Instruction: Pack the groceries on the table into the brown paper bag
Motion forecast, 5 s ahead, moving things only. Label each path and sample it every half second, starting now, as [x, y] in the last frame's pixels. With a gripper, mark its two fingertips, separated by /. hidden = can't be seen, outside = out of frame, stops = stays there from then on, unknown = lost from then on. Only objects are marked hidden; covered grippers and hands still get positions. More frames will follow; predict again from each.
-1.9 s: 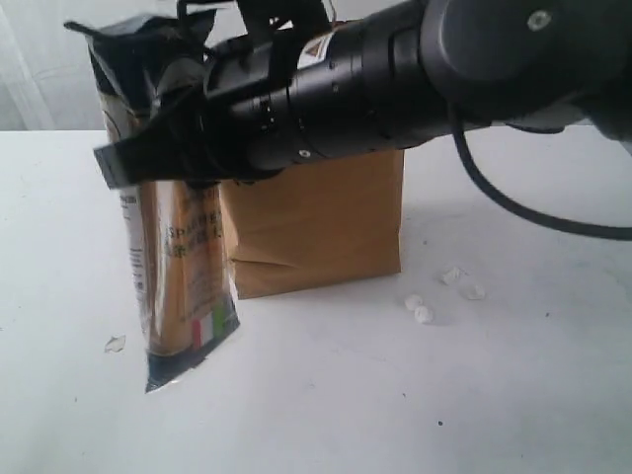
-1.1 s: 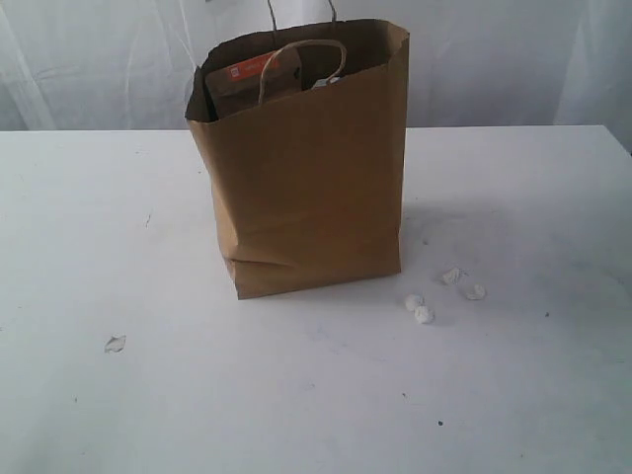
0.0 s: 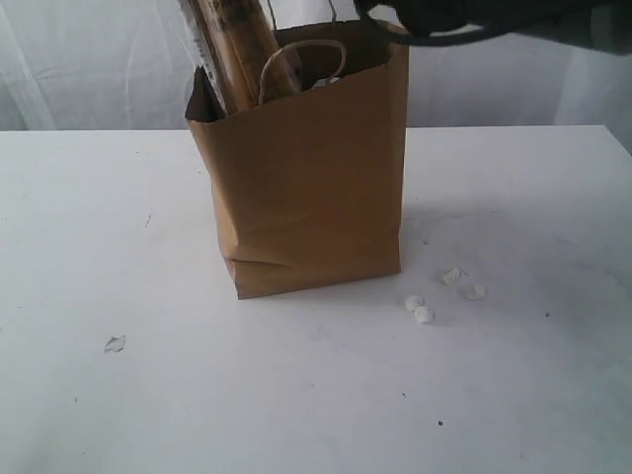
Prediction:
spaghetti packet: [242, 51] [271, 84] [274, 96] [277, 108] stops
robot's right gripper: outside outside [238, 11]/[271, 9] [253, 26]/[285, 23] [247, 23]/[280, 20] [240, 22]/[290, 12] outside outside outside outside outside

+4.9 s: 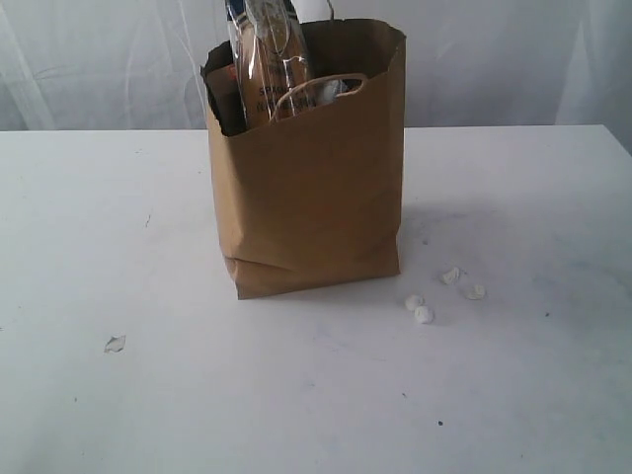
small white garlic piece: [475, 291] [475, 291] [475, 291] [475, 291] hidden hidden hidden hidden [253, 10] hidden hidden
robot's right gripper: outside outside [534, 250]/[534, 250] [462, 290]/[489, 277] [471, 290]/[500, 277] [465, 297]/[489, 286] [467, 288]/[470, 287] [388, 248]/[390, 248] outside [286, 17]/[311, 16] [452, 37]/[455, 35]

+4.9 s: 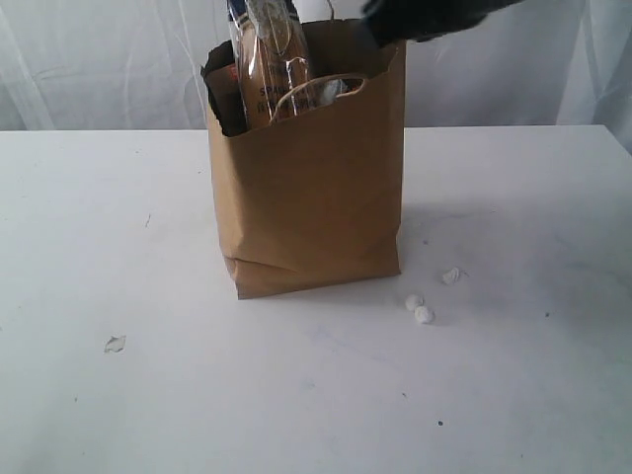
small white garlic piece: [451, 276] [451, 276] [451, 276] [451, 276] [451, 276] [451, 280] [468, 292] [409, 171] hidden hidden hidden
robot's right gripper: [372, 21]/[385, 13] outside [489, 217]/[518, 208] [445, 260]/[475, 254] [435, 263]/[464, 257] [439, 276]/[458, 273] [458, 302]/[466, 301] [440, 210]/[449, 210] outside outside [313, 39]/[335, 33]

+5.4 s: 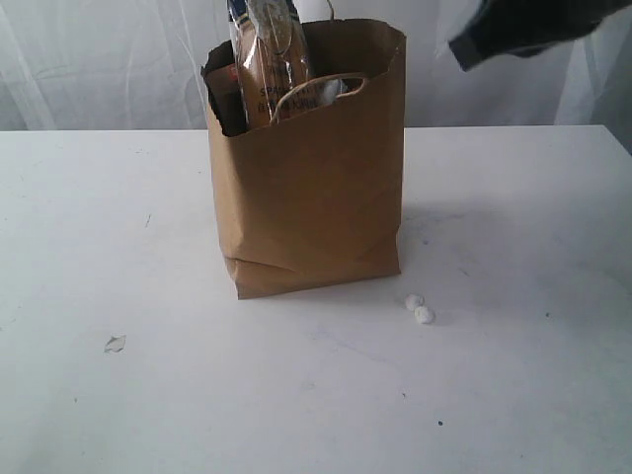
small white garlic piece: [424, 315] [424, 315] hidden hidden hidden hidden [375, 322] [298, 298] hidden hidden hidden
robot's right gripper: [474, 54]/[486, 47] [583, 219]/[586, 218] [446, 292]/[459, 286] [415, 317]/[444, 303] [414, 319]/[440, 307] [425, 318]/[429, 316] [430, 363]/[433, 362] [221, 181]/[224, 181] outside [270, 16]/[300, 9] [452, 118]/[461, 113]

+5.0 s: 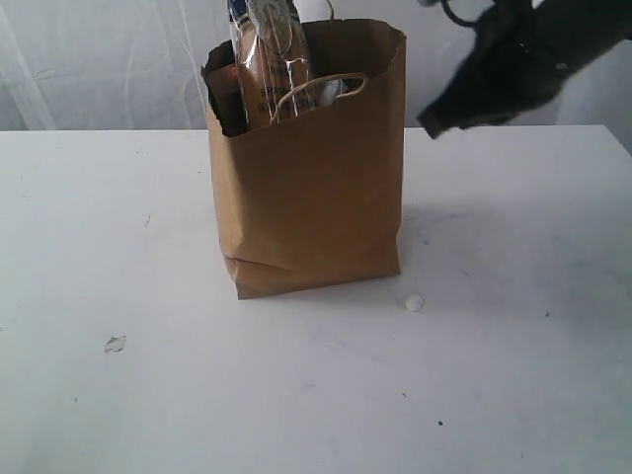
small white garlic piece: [414, 302] [414, 302] [414, 302] hidden hidden [428, 338] hidden hidden hidden hidden hidden
robot's right gripper: [452, 118]/[461, 113] [482, 237]/[488, 233] [412, 293]/[434, 281] [404, 307]/[425, 296] [415, 327]/[423, 323] [360, 267]/[367, 267] outside [310, 58]/[317, 58] [305, 67]/[322, 67] outside outside

